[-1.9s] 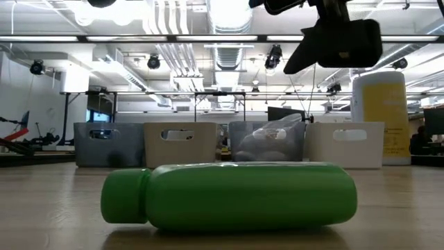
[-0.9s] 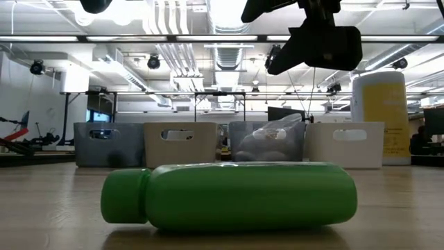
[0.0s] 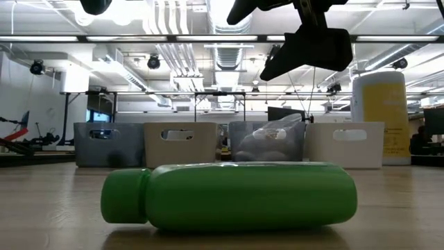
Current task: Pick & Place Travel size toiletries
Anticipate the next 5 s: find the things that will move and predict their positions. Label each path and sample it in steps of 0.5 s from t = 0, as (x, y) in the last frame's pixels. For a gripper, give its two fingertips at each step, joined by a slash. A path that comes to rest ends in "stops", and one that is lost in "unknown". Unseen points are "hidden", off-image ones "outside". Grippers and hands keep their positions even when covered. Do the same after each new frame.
robot's right gripper: (234, 27)/(263, 77) (232, 24)/(264, 79) (223, 8)/(256, 68) (222, 14)/(249, 64) (210, 39)/(237, 78) (242, 60)/(262, 94) (243, 63)/(260, 92) (239, 61)/(258, 89) (236, 57)/(259, 91) (251, 42)/(267, 85) (281, 24)/(278, 81)

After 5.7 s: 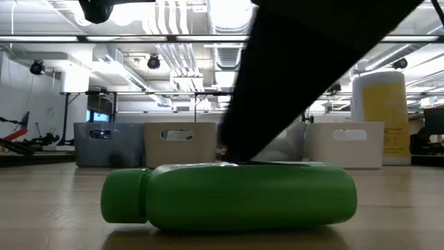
small green bottle: (230, 197) (227, 181) (214, 93) (197, 16) (200, 69) hidden hidden hidden hidden hidden hidden
robot's right gripper: (244, 148)/(238, 162) (237, 238)/(248, 219) (195, 100)/(216, 117) (183, 4)/(199, 21) (191, 67)/(202, 75) (194, 108)/(211, 117) (181, 81)/(204, 94) outside outside outside outside

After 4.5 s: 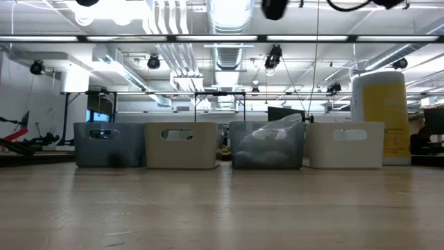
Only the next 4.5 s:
robot's right gripper: outside outside outside outside/(375, 2) outside/(369, 0) outside/(348, 20) outside/(360, 14) outside/(360, 30) (394, 23)/(354, 49) (393, 25)/(353, 53)

